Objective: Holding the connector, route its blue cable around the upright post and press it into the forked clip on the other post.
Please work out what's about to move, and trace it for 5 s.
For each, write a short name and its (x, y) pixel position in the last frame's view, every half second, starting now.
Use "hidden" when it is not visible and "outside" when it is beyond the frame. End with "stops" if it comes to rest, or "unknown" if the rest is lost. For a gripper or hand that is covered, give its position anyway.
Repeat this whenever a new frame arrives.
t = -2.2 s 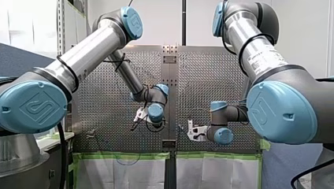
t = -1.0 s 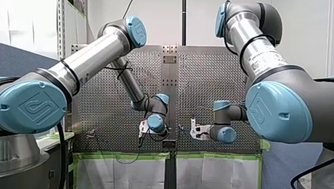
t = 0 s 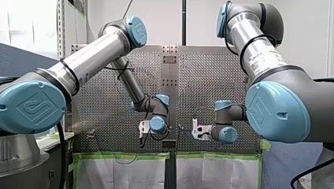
thin blue cable: (148, 139) (149, 138) (150, 138) (150, 137) (151, 137) (151, 136) (151, 136) (150, 137) (149, 142) (149, 147) (149, 150)
robot's left gripper: (163, 129) (163, 129) (165, 129) (166, 130) (168, 128) (170, 128) (170, 129) (169, 130) (168, 130) (168, 130) (169, 133)
robot's right gripper: (201, 130) (204, 129) (205, 129) (208, 128) (212, 132) (215, 129) stops

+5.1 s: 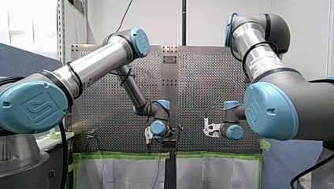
thin blue cable: (149, 150) (148, 150) (147, 150) (145, 148) (145, 146) (144, 141) (145, 134) (145, 126) (146, 119) (145, 112) (143, 107)
robot's left gripper: (169, 132) (169, 129) (168, 131) (161, 130) (157, 125) (151, 112) (151, 100) (150, 86) (146, 72) (139, 57) (132, 49)

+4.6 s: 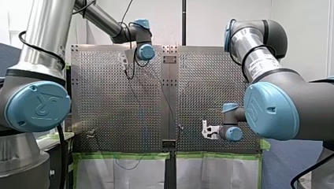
thin blue cable: (145, 110) (143, 107) (141, 105) stops
robot's left gripper: (137, 55) (131, 48) (124, 46) (117, 44) (110, 45) (111, 54) (110, 61) (113, 65) (113, 70) (115, 70) (114, 73)

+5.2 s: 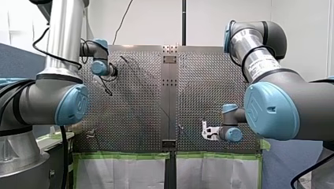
thin blue cable: (139, 107) (139, 107) (139, 107) (140, 107) (140, 107) (142, 108) (144, 108) (145, 109) (147, 110) (148, 110) (150, 111)
robot's left gripper: (114, 72) (115, 67) (109, 67) (110, 70) (115, 85) (117, 103) (122, 113) (131, 118) (142, 125) (154, 126) (157, 137)

